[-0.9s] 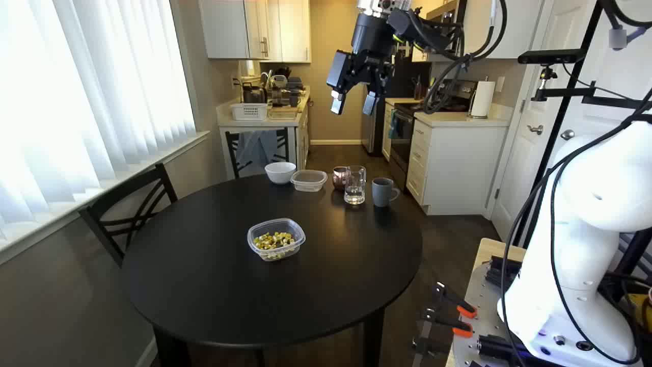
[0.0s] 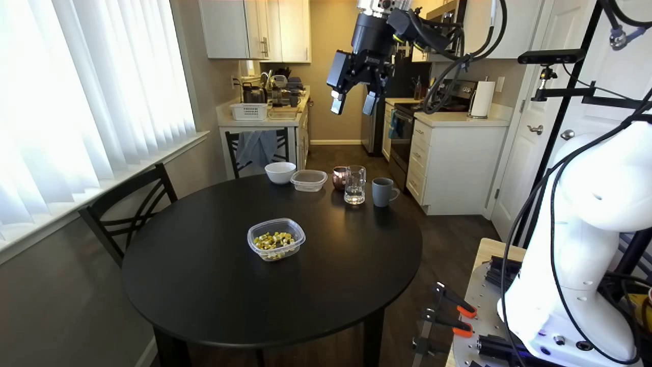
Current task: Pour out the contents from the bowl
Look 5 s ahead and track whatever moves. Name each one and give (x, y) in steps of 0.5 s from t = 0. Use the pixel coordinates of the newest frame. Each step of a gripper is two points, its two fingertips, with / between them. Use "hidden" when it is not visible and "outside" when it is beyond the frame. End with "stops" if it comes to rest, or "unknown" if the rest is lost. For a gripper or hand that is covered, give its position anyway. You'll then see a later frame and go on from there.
robot gripper: (336, 113)/(367, 114) (317, 122)/(345, 120) (297, 130)/(324, 125) (278, 143)/(304, 136) (263, 174)/(289, 167) (260, 176)/(287, 171) (258, 178)/(285, 175) (249, 196)/(275, 192) (240, 213)/(266, 208) (233, 229)/(257, 223) (231, 240)/(252, 234)

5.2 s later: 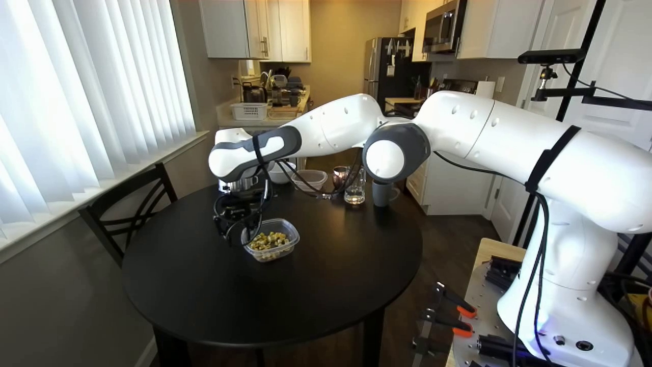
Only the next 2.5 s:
clear plastic bowl: (270, 240) (261, 231) (253, 222) (243, 205) (230, 197) (215, 192)
yellow snack pieces: (269, 245) (260, 237) (252, 228) (247, 215) (243, 218) (240, 227)
robot gripper: (230, 245)/(251, 239) (230, 229)/(242, 226) (230, 213)/(234, 213) (232, 187)/(236, 189) (226, 173)/(230, 176) (217, 165)/(220, 169)

